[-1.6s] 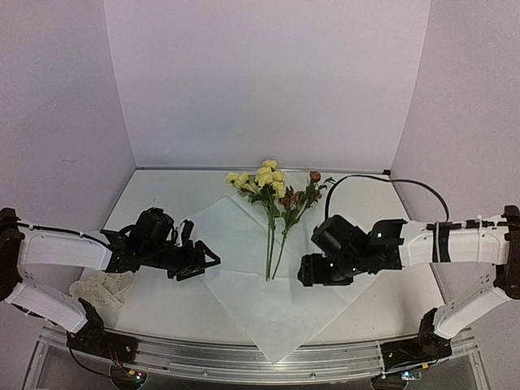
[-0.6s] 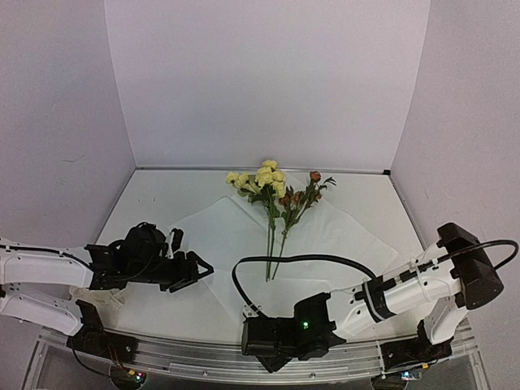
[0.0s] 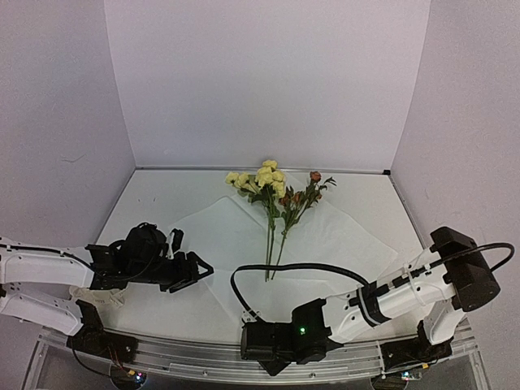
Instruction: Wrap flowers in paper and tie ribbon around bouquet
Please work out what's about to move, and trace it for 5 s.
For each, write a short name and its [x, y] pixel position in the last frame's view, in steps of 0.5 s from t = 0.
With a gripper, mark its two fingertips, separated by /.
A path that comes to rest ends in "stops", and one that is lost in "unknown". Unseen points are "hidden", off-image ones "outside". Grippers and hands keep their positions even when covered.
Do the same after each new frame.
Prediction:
white wrapping paper: [278, 262] [278, 259] [279, 252] [280, 241] [278, 236] stops
left gripper: [214, 269]/[213, 273] [216, 264]/[215, 268] [216, 253]/[215, 257] [216, 240]/[216, 244] [228, 240]/[227, 244] [236, 245]/[235, 249] [244, 250]/[242, 254] [249, 254]/[248, 258] stops
right gripper: [270, 371]/[274, 375] [272, 357]/[275, 359] [273, 322]/[275, 324] [270, 266]/[273, 268] [263, 235]/[266, 237] [265, 232]/[268, 234] [267, 230]/[270, 232] [268, 226]/[272, 229] [275, 233]/[278, 237] [274, 252]/[276, 256] [277, 264]/[279, 268]

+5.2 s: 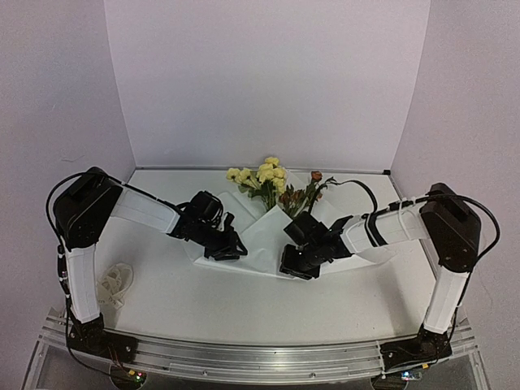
left gripper: [248, 252]/[246, 255] [247, 252]/[245, 255] [246, 251]/[245, 255] [246, 251]/[245, 255] [246, 251]/[245, 255] [246, 245]/[245, 249] [257, 241]/[256, 245] [271, 255]/[270, 259] [278, 269]/[275, 273] [274, 271]/[271, 275] [267, 270]/[266, 273]
right gripper: [280, 268]/[282, 272] [300, 275]/[302, 279] [324, 274]/[326, 278] [328, 273]/[329, 277] [348, 275]/[350, 279] [341, 264]/[343, 268] [312, 267]/[314, 271] [306, 273]/[307, 277] [311, 274]/[312, 278] stops

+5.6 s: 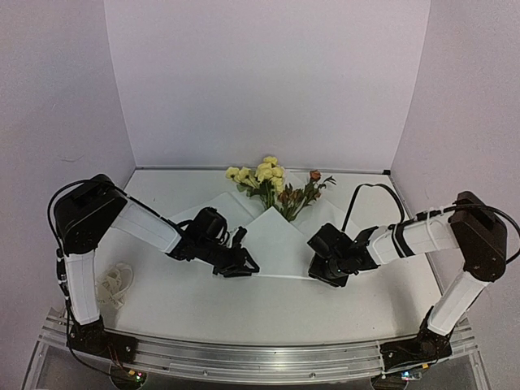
white wrapping paper: [276, 236] [276, 236] [276, 236] [277, 237] [277, 237] [277, 237] [277, 236] [277, 236] [275, 234] [269, 233] [258, 231]
left gripper: [260, 269]/[258, 272] [236, 264]/[235, 268] [207, 258]/[205, 262] [205, 244]/[203, 248] [264, 240]/[263, 244] [280, 251]/[278, 255] [287, 254]/[285, 258] [294, 257]/[292, 261] [300, 264]/[298, 268] [305, 270]/[304, 273] [304, 270]/[303, 273]
right gripper: [309, 272]/[310, 276] [310, 272]/[311, 276] [312, 272]/[314, 276] [322, 272]/[324, 276] [340, 268]/[341, 272] [348, 273]/[349, 277] [351, 271]/[352, 275] [354, 269]/[354, 273] [350, 262]/[350, 265] [336, 250]/[336, 254] [306, 235]/[306, 238]

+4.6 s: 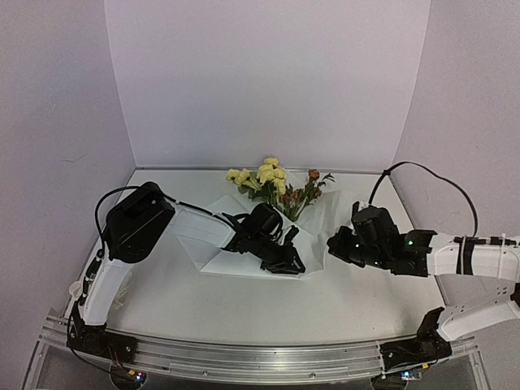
white wrapping paper: [265, 232] [256, 231] [255, 229] [253, 230] [252, 231] [250, 232] stops
left gripper: [305, 270]/[304, 273] [304, 270]/[302, 273] [302, 269]/[301, 272] [284, 266]/[283, 270] [266, 264]/[265, 267] [249, 262]/[248, 265] [248, 244]/[247, 247] [247, 226]/[246, 230] [246, 225]/[244, 228] [244, 229]/[243, 232] [242, 231]/[241, 235]
right gripper: [328, 247]/[328, 251] [300, 232]/[300, 235] [298, 232]/[298, 236] [289, 231]/[289, 235] [281, 230]/[281, 233] [272, 229]/[272, 232] [264, 235]/[264, 238] [256, 240]/[256, 243] [257, 246]/[257, 250] [261, 253]/[261, 257] [266, 260]/[267, 264]

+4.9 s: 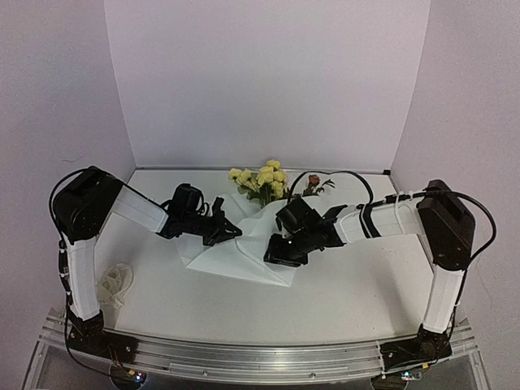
white wrapping paper: [250, 236] [249, 236] [249, 236] [249, 237] [249, 238] [248, 239] [244, 238] [229, 238] [236, 237] [248, 241] [247, 241]
yellow flower bunch: [263, 197] [263, 197] [263, 198] [263, 199] [263, 199] [263, 199] [257, 199] [235, 201] [246, 200] [262, 202] [262, 202]
orange flower sprig: [297, 212] [295, 212] [295, 211] [295, 212] [296, 212] [294, 212] [290, 210] [271, 205] [280, 209] [293, 216] [293, 216]
left gripper: [242, 232]/[241, 235] [240, 231]/[239, 234] [243, 232]/[242, 236] [252, 235]/[252, 239] [257, 244]/[256, 247] [253, 252]/[252, 255] [253, 252]/[251, 255] [252, 252]/[250, 255] [249, 252]/[248, 256] [245, 253]/[243, 256] [256, 263]/[255, 266]
right gripper: [264, 258]/[265, 262] [271, 266]/[272, 269] [275, 270]/[276, 274] [278, 272]/[279, 276] [280, 273]/[281, 277] [276, 271]/[278, 276] [281, 258]/[285, 265] [286, 242]/[289, 248] [286, 251]/[289, 258] [280, 263]/[283, 270] [285, 255]/[288, 262]

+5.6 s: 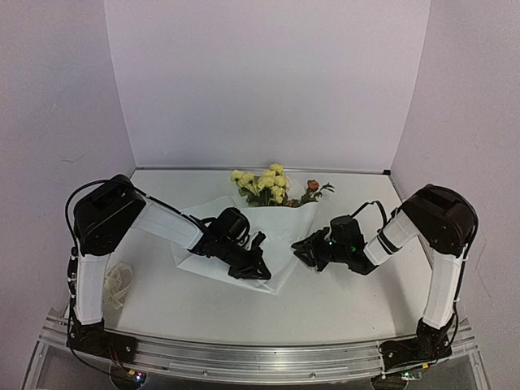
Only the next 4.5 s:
left gripper: [271, 275]/[270, 279] [271, 275]/[269, 279] [270, 275]/[268, 279] [235, 253]/[234, 256] [192, 242]/[191, 245] [188, 249]/[186, 252] [183, 256]/[182, 259] [182, 255]/[180, 258] [183, 263]/[181, 267] [183, 259]/[181, 262]
right gripper: [291, 245]/[293, 253] [310, 217]/[312, 224] [320, 202]/[323, 210] [294, 213]/[297, 220] [260, 245]/[260, 249] [253, 249]/[255, 254] [247, 254]/[249, 258] [245, 259]/[247, 263] [246, 265]/[248, 269] [245, 268]/[248, 272]

